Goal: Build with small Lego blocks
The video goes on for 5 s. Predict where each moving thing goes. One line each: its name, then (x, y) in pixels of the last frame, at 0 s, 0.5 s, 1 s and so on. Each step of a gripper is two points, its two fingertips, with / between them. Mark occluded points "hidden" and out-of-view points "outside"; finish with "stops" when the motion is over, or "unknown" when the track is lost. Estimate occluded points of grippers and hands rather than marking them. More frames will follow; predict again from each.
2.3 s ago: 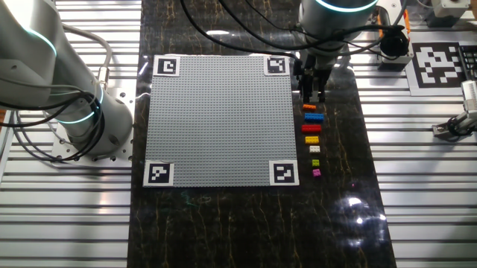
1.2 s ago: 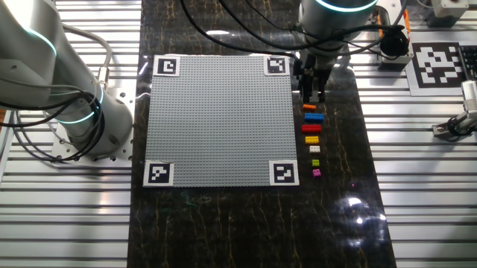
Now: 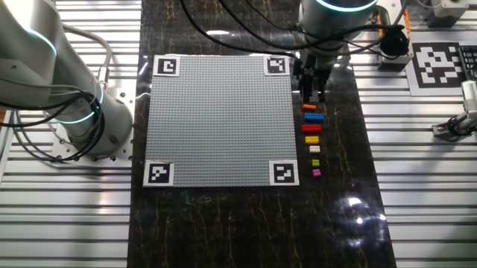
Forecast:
gripper: (304, 97)/(304, 97) (304, 97)/(304, 97) (303, 98)/(303, 98) (295, 101)/(295, 101) (292, 103)/(292, 103) (291, 103)/(291, 103) (291, 111)/(291, 111) (292, 130)/(292, 130) (297, 144)/(297, 144) (300, 146)/(300, 146) (301, 145)/(301, 145)

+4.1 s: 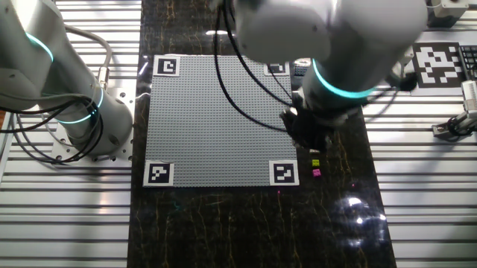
gripper: (297, 144)/(297, 144) (300, 146)/(300, 146) (301, 145)/(301, 145) (301, 145)/(301, 145) (301, 145)/(301, 145) (303, 153)/(303, 153) (306, 160)/(309, 162) (307, 160)/(309, 162) (307, 160)/(309, 162) (307, 160)/(309, 162) (307, 157)/(314, 161)

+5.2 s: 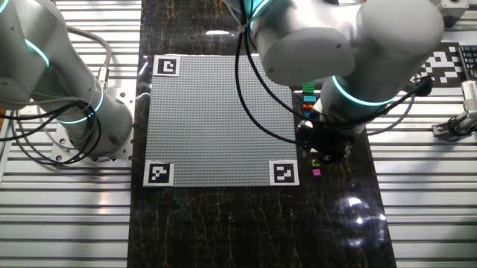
gripper: (309, 156)/(315, 161) (309, 156)/(315, 161) (309, 156)/(315, 162) (308, 156)/(315, 162) (308, 157)/(314, 163) (309, 156)/(315, 162) (309, 158)/(316, 166) (312, 166)/(323, 179) (315, 169)/(325, 182) stops

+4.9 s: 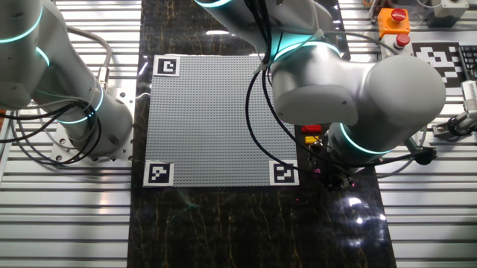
gripper: (315, 170)/(323, 184) (315, 171)/(323, 184) (315, 171)/(323, 185) (317, 175)/(321, 182) (317, 175)/(321, 182) (317, 175)/(321, 182) (318, 176)/(320, 181) (318, 176)/(321, 180) (317, 168)/(319, 172) (309, 158)/(310, 163) (303, 151)/(304, 156)

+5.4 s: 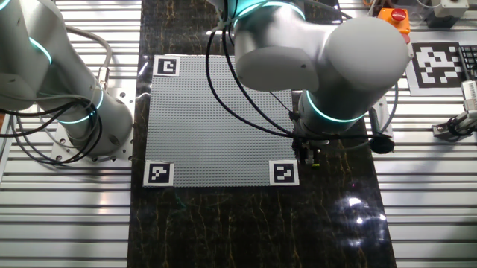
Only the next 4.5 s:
gripper: (297, 149)/(298, 154) (298, 149)/(298, 154) (297, 149)/(298, 154) (298, 149)/(298, 154) (292, 148)/(293, 153) (288, 150)/(288, 154) stops

